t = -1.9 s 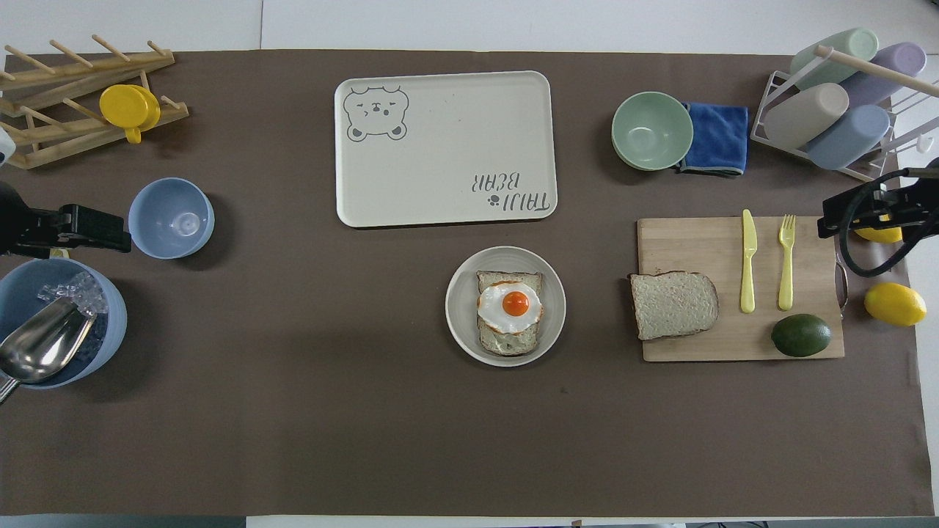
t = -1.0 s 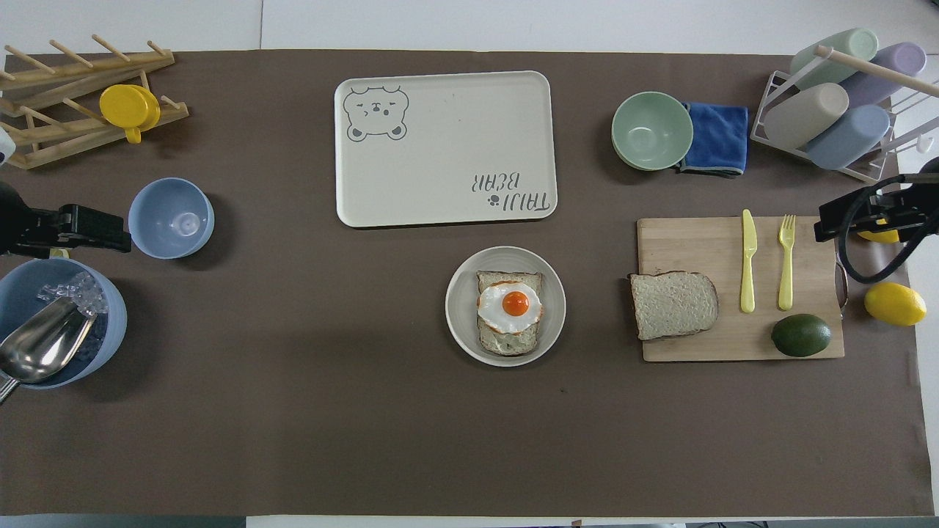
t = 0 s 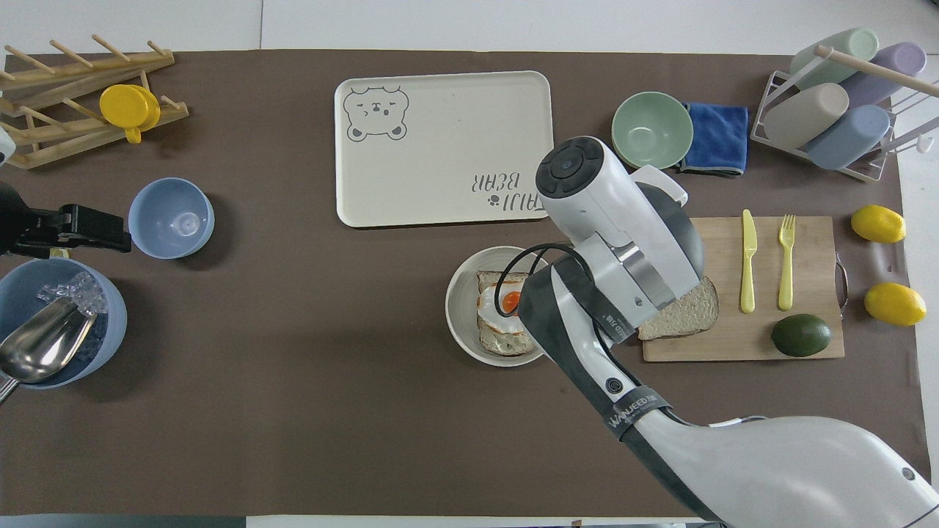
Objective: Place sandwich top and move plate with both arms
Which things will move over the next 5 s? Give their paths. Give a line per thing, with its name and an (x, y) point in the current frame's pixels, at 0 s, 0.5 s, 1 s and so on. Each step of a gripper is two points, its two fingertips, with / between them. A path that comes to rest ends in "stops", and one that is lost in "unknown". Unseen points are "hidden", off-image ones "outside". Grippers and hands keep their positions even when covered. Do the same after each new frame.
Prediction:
plain bread slice: (673, 304) (673, 304) (673, 304) (673, 304) (673, 304) (673, 301) (650, 295) (551, 288) (512, 288) stops
robot's right gripper: (675, 276)/(616, 276) (655, 289)/(601, 286) (657, 301)/(612, 298) (658, 307)/(622, 305) (661, 308)/(628, 307) (659, 314)/(639, 313) (653, 300)/(645, 300) (553, 303)/(547, 303) (500, 303)/(494, 302) (507, 304)/(502, 304) (485, 303)/(480, 302)

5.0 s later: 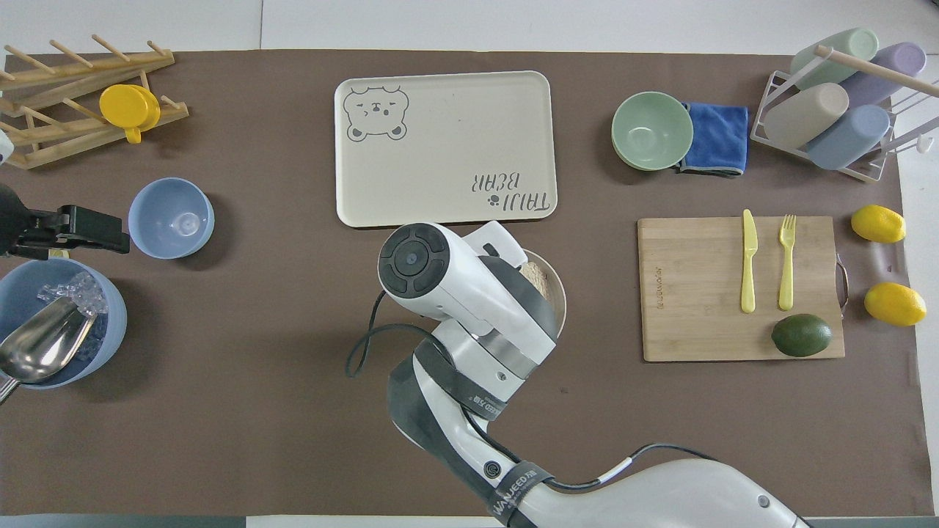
robot's left gripper: (120, 242)/(43, 249) (110, 246)/(33, 255) (152, 250)/(83, 261) (225, 263)/(163, 273) (287, 253)/(230, 267) (388, 252)/(337, 264) (440, 274)/(390, 281) (456, 290)/(410, 292) (456, 296)/(421, 298) (448, 302)/(446, 302) (446, 297)/(444, 298)
robot's right gripper: (488, 303)/(482, 302) (485, 299)/(476, 298) (501, 305)/(462, 297) (507, 292)/(451, 280) (639, 239)/(575, 229) (793, 262)/(719, 254) (825, 272)/(750, 267) (831, 268)/(759, 266) (860, 263)/(787, 262) (900, 244)/(824, 241) (904, 242)/(828, 239)

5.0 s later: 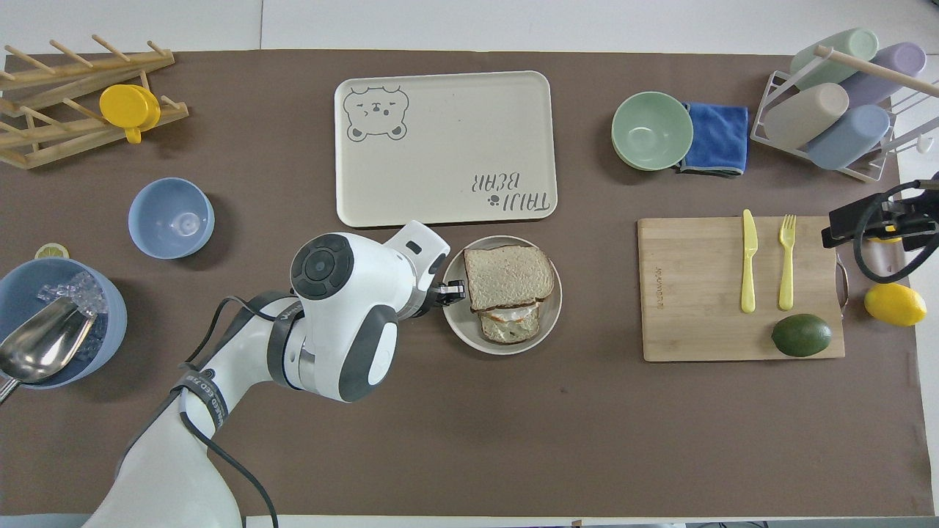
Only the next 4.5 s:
plain bread slice: (508, 276) (456, 183) (420, 105) (422, 114) stops
round white plate: (502, 295) (456, 203) (424, 125) (427, 134) stops
bread slice with fried egg: (508, 301) (462, 211) (431, 134) (433, 140) stops
robot's left gripper: (445, 296)/(443, 297) (392, 227)/(391, 227) (368, 149)/(367, 150) (374, 154)/(373, 155) (380, 156)/(363, 166) (285, 124)/(240, 154) (170, 168)/(106, 188) (94, 234)/(16, 249) (135, 250)/(60, 257) (120, 245)/(42, 250)

